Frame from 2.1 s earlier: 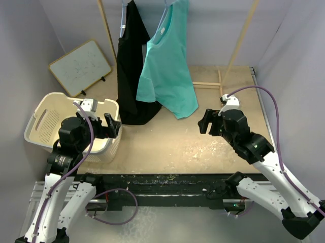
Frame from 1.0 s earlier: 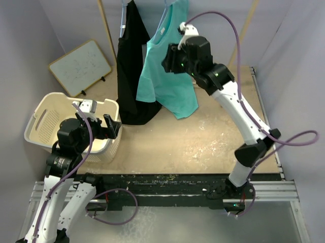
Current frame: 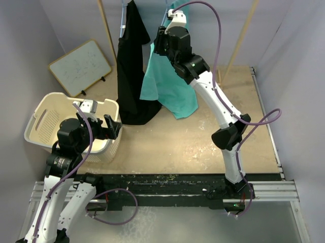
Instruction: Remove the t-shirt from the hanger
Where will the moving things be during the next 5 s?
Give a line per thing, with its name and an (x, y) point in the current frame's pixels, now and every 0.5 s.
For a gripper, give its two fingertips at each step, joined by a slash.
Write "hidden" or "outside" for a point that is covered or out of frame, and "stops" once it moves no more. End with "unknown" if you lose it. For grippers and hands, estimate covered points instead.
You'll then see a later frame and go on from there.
teal t-shirt: (170, 67) (177, 69) (185, 69) (193, 68) (191, 95) (188, 121) (184, 142) (181, 139) (173, 135) (165, 130) (165, 130)
light blue wire hanger: (167, 23) (177, 23) (189, 25) (201, 28) (194, 62) (183, 95) (173, 122) (171, 117) (163, 111) (153, 107) (152, 108)
robot's left gripper: (103, 120)/(121, 122) (104, 120)/(120, 122) (106, 120)/(120, 122) (106, 118)/(123, 122) (127, 95)/(136, 110) (147, 85)/(144, 107) (161, 98)/(156, 113) (173, 110)/(173, 110) (165, 101)/(165, 101) (156, 100)/(156, 100) (156, 102)/(156, 102)
robot's right gripper: (156, 41)/(162, 41) (173, 36)/(175, 36) (186, 34)/(186, 34) (203, 34)/(203, 34) (208, 97)/(208, 97) (199, 132)/(199, 132) (195, 129)/(195, 129) (193, 125)/(193, 125) (202, 119)/(215, 111) (216, 120)/(232, 114) (205, 121)/(205, 120)

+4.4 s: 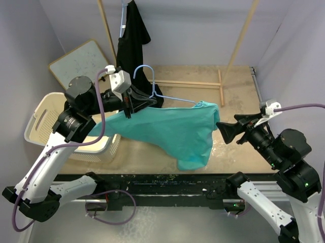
teal t-shirt: (166, 130) (165, 130) (164, 129) (160, 130) (152, 135) (153, 139) (155, 138) (155, 135) (161, 133) (163, 138) (164, 140)
light blue wire hanger: (153, 107) (152, 108) (151, 108) (149, 102) (155, 105) (161, 117) (162, 118) (168, 112) (193, 103) (204, 108) (224, 81)
robot's left gripper: (156, 99)/(156, 99) (156, 101)/(156, 101) (153, 99)/(153, 99) (148, 95)/(148, 95) (159, 92)/(159, 92) (165, 115)/(165, 115) (165, 113)/(165, 113) (166, 98)/(166, 114) (153, 90)/(162, 108) (146, 96)/(157, 112) (146, 109)/(156, 122)
robot's right gripper: (217, 120)/(233, 114) (204, 122)/(209, 118) (218, 112)/(218, 112) (211, 112)/(211, 112) (203, 127)/(208, 121) (199, 126)/(204, 118) (196, 130)/(199, 126) (198, 128)/(198, 128) (215, 124)/(215, 124) (217, 136)/(217, 136) (236, 106)/(236, 106)

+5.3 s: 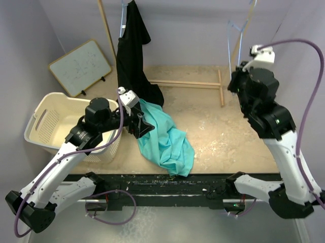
teal t-shirt: (165, 140) (165, 140) (165, 140) (165, 140) (165, 140) (165, 141) (165, 141) (168, 137) (155, 115) (69, 92) (58, 108)
light blue wire hanger: (236, 46) (236, 28) (228, 23) (231, 22) (228, 25) (227, 25) (227, 25) (227, 25) (229, 25) (228, 25) (225, 25)
robot's left gripper: (144, 113)/(154, 126) (144, 115)/(154, 128) (145, 116)/(154, 129) (145, 117)/(156, 129) (146, 134)/(160, 138) (152, 142)/(168, 145) (156, 136)/(172, 138) (164, 141)/(165, 141) (153, 91)/(153, 91) (49, 63)/(49, 63) (79, 88)/(79, 88)
robot's right gripper: (235, 72)/(235, 72) (238, 46)/(238, 46) (230, 42)/(230, 42) (219, 52)/(240, 55) (227, 102)/(247, 103) (225, 119)/(244, 120) (225, 120)/(244, 121) stops

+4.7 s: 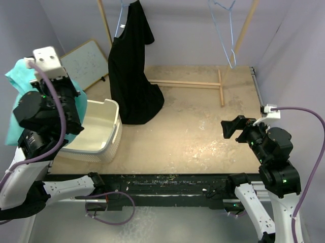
teal t-shirt: (45, 103) (68, 113) (89, 122) (90, 130) stops
black printed t-shirt: (134, 72) (134, 72) (135, 72) (135, 72) (135, 72) (135, 72) (135, 72) (138, 73) (142, 73) (144, 73) (156, 75)
light blue wire hanger: (224, 25) (225, 25) (226, 25) (229, 25) (230, 25) (226, 25) (231, 25) (226, 25) (231, 25) (232, 25) (228, 25)
light blue wire hanger: (123, 23) (123, 23) (123, 23) (123, 23) (123, 23) (123, 23) (124, 23) (128, 23) (136, 23) (144, 24) (165, 27)
robot's left gripper: (57, 72)/(57, 72) (86, 97)/(86, 97) (71, 105)/(84, 100) (91, 117)/(107, 114) (96, 118)/(111, 117) (96, 118)/(111, 118) stops
robot's right gripper: (223, 120)/(242, 121) (222, 120)/(241, 121) (222, 121)/(241, 122) (211, 113)/(223, 110) (163, 84)/(176, 77) (117, 54)/(135, 48) (107, 53)/(122, 49) (120, 50)/(130, 49) (138, 48)/(145, 48) (151, 46)/(151, 46) (169, 29)/(169, 29)

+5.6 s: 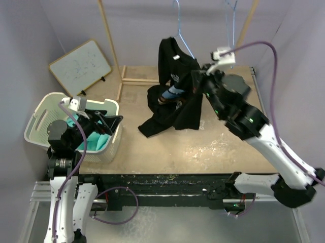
black printed t-shirt: (175, 94) (202, 129) (188, 142) (187, 145) (186, 146) (181, 143) (178, 141) (184, 142) (174, 146) (166, 151) (166, 153)
light blue wire hanger: (184, 51) (200, 87) (174, 114) (173, 117) (173, 118) (171, 115) (168, 112) (165, 111) (168, 109) (170, 112) (168, 121)
robot's left gripper: (107, 110)/(121, 114) (135, 84)/(136, 95) (138, 89)/(137, 112) (160, 94)/(156, 107) (169, 111)/(169, 111) (165, 107)/(165, 107) (162, 107)/(162, 107) (156, 109)/(156, 109) (164, 101)/(164, 101) (163, 108)/(163, 108) (161, 120)/(161, 120)
robot's right gripper: (194, 70)/(194, 70) (223, 116)/(223, 116) (205, 132)/(205, 132) (208, 137)/(208, 137) (208, 137)/(208, 137) (211, 141)/(220, 132) (218, 132)/(218, 132) (251, 128)/(251, 128) (205, 123)/(218, 121) (215, 131)/(224, 124) (198, 125)/(208, 117)

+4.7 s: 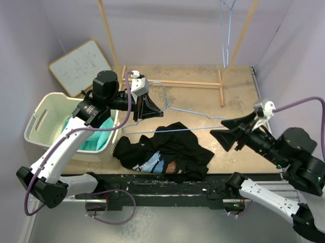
light blue wire hanger: (170, 117) (167, 124) (180, 109) (194, 93) (206, 51) (206, 26) (201, 24) stops
robot's left gripper: (163, 113)/(163, 113) (161, 120)/(161, 120) (164, 111)/(163, 116) (149, 100)/(157, 118) (137, 111)/(148, 127) (136, 115)/(147, 130) (137, 117)/(148, 132) (144, 121)/(154, 133) (165, 142)/(178, 153) (164, 142)/(177, 152) (170, 149)/(171, 151)
robot's right gripper: (209, 128)/(219, 120) (200, 126)/(203, 122) (199, 130)/(199, 130) (208, 109)/(208, 109) (215, 55)/(215, 55) (214, 34)/(214, 34) (208, 35)/(208, 35) (205, 58)/(227, 58) (222, 107)/(241, 107) (220, 117)/(239, 117) (218, 121)/(236, 120)

